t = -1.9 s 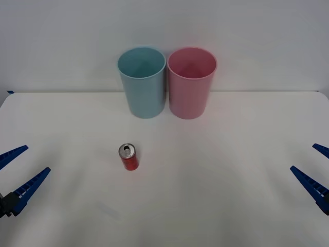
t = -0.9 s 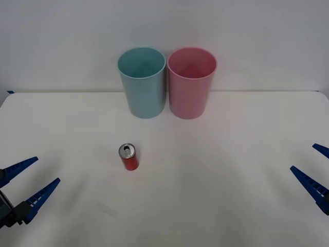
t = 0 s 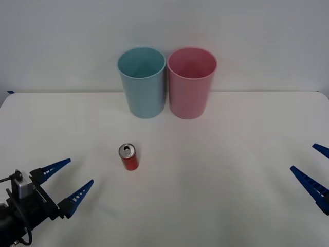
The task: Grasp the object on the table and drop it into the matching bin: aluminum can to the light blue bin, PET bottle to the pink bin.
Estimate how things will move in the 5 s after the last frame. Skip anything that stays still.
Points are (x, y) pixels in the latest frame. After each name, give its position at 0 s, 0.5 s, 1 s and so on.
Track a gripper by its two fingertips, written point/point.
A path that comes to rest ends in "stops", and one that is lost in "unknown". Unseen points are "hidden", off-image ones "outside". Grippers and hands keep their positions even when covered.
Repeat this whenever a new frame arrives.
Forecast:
red aluminum can: (129, 157) (129, 157) (129, 157) (129, 157) (129, 157) (128, 157) (127, 155) (121, 151) (107, 136) (99, 113) (99, 84)
robot's left gripper: (91, 181)/(70, 161) (111, 175)/(91, 157) (125, 174)/(104, 155) (135, 169)/(114, 150) (142, 163)/(121, 146) (144, 160)/(125, 145) (136, 153)/(133, 151) (128, 149)/(126, 148) (112, 132)/(110, 131) (106, 113)/(104, 112) (102, 85)/(100, 84)

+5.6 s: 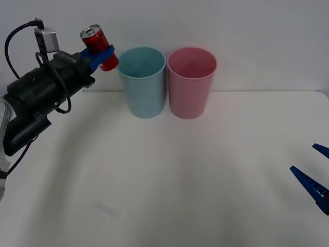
red aluminum can: (100, 48) (114, 30) (130, 25) (137, 40) (147, 86) hidden hidden hidden hidden hidden hidden
robot's left gripper: (109, 44)/(107, 44) (122, 28)/(121, 27) (140, 22)/(138, 22) (146, 24)/(135, 21) (153, 26)/(128, 19) (141, 31)/(117, 23) (117, 49)/(93, 40) (83, 81)/(58, 67) (61, 116)/(34, 96) (43, 141)/(20, 119) (43, 151)/(21, 129)

